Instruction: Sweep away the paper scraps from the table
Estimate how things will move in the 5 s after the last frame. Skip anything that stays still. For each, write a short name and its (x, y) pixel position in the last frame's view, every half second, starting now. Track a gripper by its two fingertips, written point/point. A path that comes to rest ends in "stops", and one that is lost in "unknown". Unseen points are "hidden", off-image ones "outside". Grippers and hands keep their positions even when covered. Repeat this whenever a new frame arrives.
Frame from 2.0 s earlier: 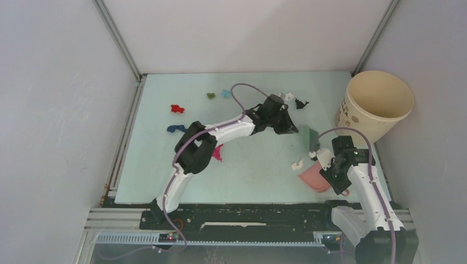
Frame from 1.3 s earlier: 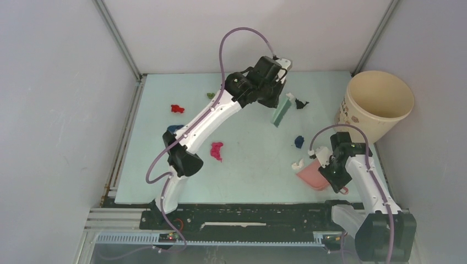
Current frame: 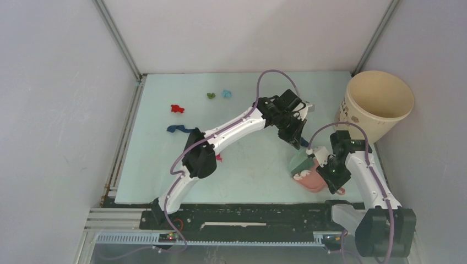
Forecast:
green hand brush: (300, 159) (304, 137) (296, 112) (302, 126) (305, 137) hidden (296, 106) hidden hidden hidden (301, 139)
pink dustpan: (312, 176) (314, 173) (316, 171) (315, 164) (314, 158) (313, 154) (313, 154) (312, 155) (312, 156) (313, 158) (319, 165)
curled white paper scrap: (302, 174) (309, 165) (313, 161) (315, 158) (318, 157) (320, 155) (320, 155) (319, 156) (318, 157) hidden hidden
black paper scrap: (301, 104) (301, 104) hidden hidden hidden (301, 104) hidden hidden hidden hidden (294, 155)
small dark blue paper scrap: (303, 142) hidden (303, 141) (308, 146) (312, 150) (313, 147) (313, 147) (311, 148) (312, 151) (318, 157) (322, 161)
robot's left gripper: (299, 148)/(299, 148) (300, 128)/(300, 128) (296, 107)/(296, 107) (300, 126)/(300, 126) (309, 132)/(309, 132) (292, 102)/(292, 102) (297, 100)/(297, 100) (299, 115)/(299, 115) (298, 135)/(298, 135) (299, 154)/(299, 154) (291, 142)/(291, 142)
robot's right gripper: (332, 192)/(336, 188) (332, 190)/(336, 186) (335, 188)/(340, 185) (334, 185)/(338, 182) (330, 175)/(335, 173) (329, 172)/(333, 170) (328, 172)/(333, 170) (327, 174)/(332, 172) (326, 174)/(330, 172) (327, 177)/(331, 174) (336, 183)/(341, 180)

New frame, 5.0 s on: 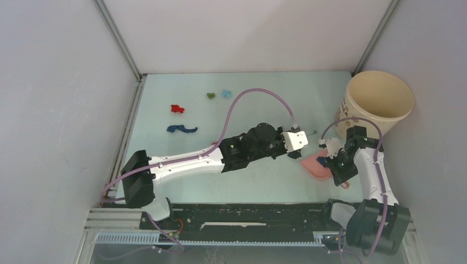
green hand brush: (301, 139) hidden (293, 142) (287, 134) (281, 134) (297, 151) (293, 128) (297, 123) (306, 133) (310, 139) (295, 132)
pink dustpan: (320, 166) (319, 170) (312, 169) (312, 169) (312, 169) (313, 169) (313, 168) (313, 167) (312, 167) (311, 166) (311, 162)
round white paper scrap: hidden (304, 143) (304, 143) (304, 143) (304, 143) (304, 143) (304, 143) (304, 143) (309, 152) (312, 161) (311, 158)
black paper scrap: (294, 155) (293, 158) (294, 160) (298, 163) (301, 166) (309, 170) (311, 165) (310, 162) (310, 165) stops
small dark blue paper scrap: (323, 161) (322, 166) (317, 166) (319, 171) (321, 174) (322, 174) (322, 174) (322, 173) (321, 172) (320, 171) (319, 168)
robot's left gripper: (291, 140)/(291, 140) (285, 137)/(285, 137) (299, 148)/(299, 148) (293, 128)/(293, 128) (280, 128)/(280, 128) (300, 147)/(300, 147) (292, 119)/(292, 119) (293, 118)/(293, 118) (300, 131)/(300, 131) (306, 134)/(306, 134) (295, 124)/(295, 124)
robot's right gripper: (337, 184)/(341, 181) (338, 188)/(342, 185) (329, 186)/(333, 183) (329, 187)/(334, 184) (331, 188)/(336, 185) (331, 188)/(335, 185) (331, 187)/(336, 184) (331, 186)/(335, 184) (330, 185)/(334, 183) (328, 184)/(332, 182) (327, 183)/(331, 180)

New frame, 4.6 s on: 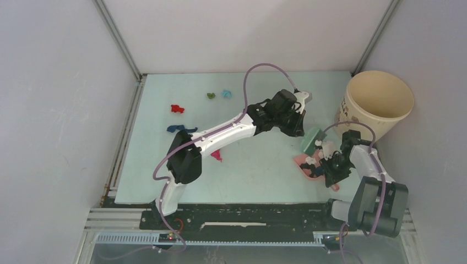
green hand brush: (309, 139) (289, 130) (268, 143) (253, 155) (247, 160) stops
pink dustpan: (311, 166) (311, 161) (314, 144) (322, 122) (353, 96) (385, 85) (401, 89) (405, 83) (407, 79) (409, 79) (401, 55)
round white paper scrap: (311, 161) (311, 157) (315, 141) (324, 119) (355, 93) (386, 82) hidden hidden hidden hidden hidden
black paper scrap: (308, 168) (307, 165) (310, 150) (318, 128) (348, 102) (380, 91) (395, 93) (378, 91) hidden hidden hidden
small dark blue paper scrap: (319, 171) (319, 167) (323, 152) (331, 132) (360, 106) (391, 94) hidden hidden hidden hidden hidden
robot's left gripper: (303, 134)/(303, 134) (287, 122)/(287, 122) (257, 146)/(257, 146) (246, 153)/(246, 153) (243, 156)/(243, 156) (243, 157)/(243, 157) stops
robot's right gripper: (327, 185)/(332, 183) (326, 181)/(331, 179) (331, 170)/(336, 167) (338, 151)/(343, 147) (364, 121)/(370, 118) (408, 108)/(416, 105) (426, 107)/(433, 102) (428, 93)/(433, 86) (430, 93)/(434, 86) (431, 95)/(435, 88) (423, 74)/(430, 68)

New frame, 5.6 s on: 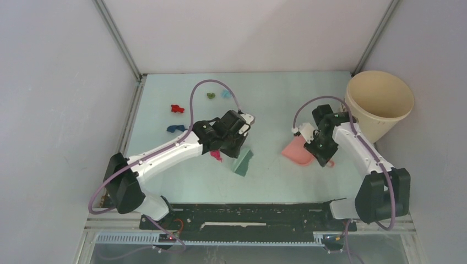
green hand brush: (240, 159) (204, 132) (185, 115) (182, 118) hidden (215, 136) (232, 138) (214, 138) (229, 145) (247, 134) hidden
pink dustpan: (301, 151) (278, 163) (265, 169) (264, 170) (265, 169) (265, 169) (265, 169) stops
long dark blue paper scrap: (182, 129) (182, 129) (182, 129) hidden (190, 131) (222, 139) (249, 150) (247, 151) (248, 152) (261, 160) (261, 160)
magenta paper scrap: (217, 151) (212, 147) (212, 144) (212, 144) (212, 145) (217, 148) (245, 165) (246, 165) (248, 166) (266, 173) (265, 173)
robot's left gripper: (237, 153)/(237, 153) (212, 127)/(212, 127) (191, 117)/(191, 117) (191, 123)/(191, 123) (197, 125)/(197, 125) (223, 131)/(223, 131) (232, 132)/(232, 132) (215, 130)/(215, 130) (235, 141)/(235, 141) (242, 123)/(242, 123) (197, 98)/(197, 98)
robot's right gripper: (322, 164)/(326, 160) (298, 175)/(300, 171) (286, 179)/(288, 174) (287, 185)/(294, 167) (291, 188)/(297, 172) (291, 187)/(295, 174) (291, 184)/(293, 179) stops

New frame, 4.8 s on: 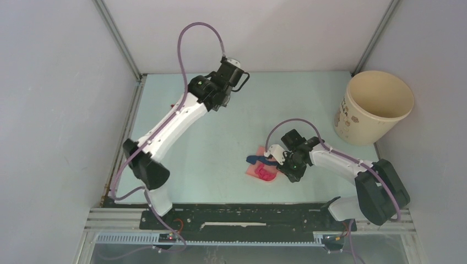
green hand brush: hidden hidden hidden (214, 136) (234, 143) (248, 149) (242, 148) (226, 141) (214, 144) stops
pink dustpan: (264, 165) (264, 165) (264, 166) (264, 165) (264, 165) (264, 165) (264, 165) (265, 163) (269, 156) (279, 147) (297, 129)
long dark blue paper scrap: (261, 160) (261, 160) (261, 160) (261, 160) (264, 164) (266, 166) (266, 166) (268, 164) (271, 157) (281, 148) (300, 131)
magenta paper scrap: (266, 173) (265, 173) (265, 174) (265, 173) (266, 174) (267, 174) (267, 174) (268, 172) (271, 166) (282, 157) (300, 139)
red paper scrap: (177, 109) hidden (196, 115) (212, 129) (242, 149) (258, 160) (262, 163) (263, 162) (266, 155) (275, 146) (293, 127)
robot's left gripper: (213, 97)/(213, 97) (181, 99)/(181, 99) (193, 106)/(193, 106) (219, 125)/(219, 125) (236, 140)/(236, 140) (251, 146)/(251, 146) (238, 140)/(238, 140) (225, 134)/(225, 134) (212, 140)/(212, 140) stops
robot's right gripper: (292, 181)/(294, 176) (291, 182)/(293, 177) (291, 182)/(293, 177) (292, 181)/(294, 176) (292, 181)/(294, 176) (292, 181)/(295, 176) (292, 181)/(295, 177) (293, 181)/(295, 176) (297, 176)/(299, 171) (308, 172)/(311, 167) (324, 156)/(327, 151)

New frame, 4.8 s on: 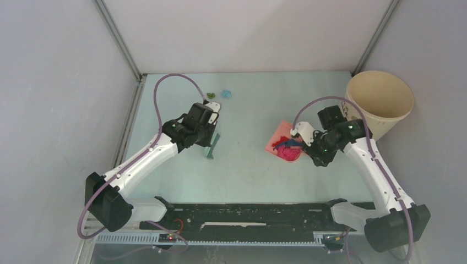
pink dustpan: (286, 142) (320, 109) (369, 87) (411, 75) (402, 65) (400, 68) (400, 73) (400, 73) (380, 79) (343, 90) (300, 125)
long dark blue paper scrap: (288, 144) (323, 111) (372, 85) (407, 71) (390, 68) (373, 77) hidden hidden hidden hidden hidden
magenta paper scrap: (289, 152) (321, 119) (367, 93) (399, 80) (388, 74) hidden hidden hidden hidden hidden hidden
red paper scrap: (282, 141) (315, 106) (369, 80) (406, 67) (386, 64) hidden hidden hidden hidden hidden hidden
robot's right gripper: (317, 164)/(319, 159) (341, 136)/(346, 133) (377, 118)/(384, 118) (409, 111)/(418, 111) (412, 98)/(421, 95) (415, 98)/(422, 93) (425, 92)/(431, 85) (425, 93)/(429, 86) (428, 88)/(433, 81) (402, 92)/(408, 85) (327, 148)/(331, 143)

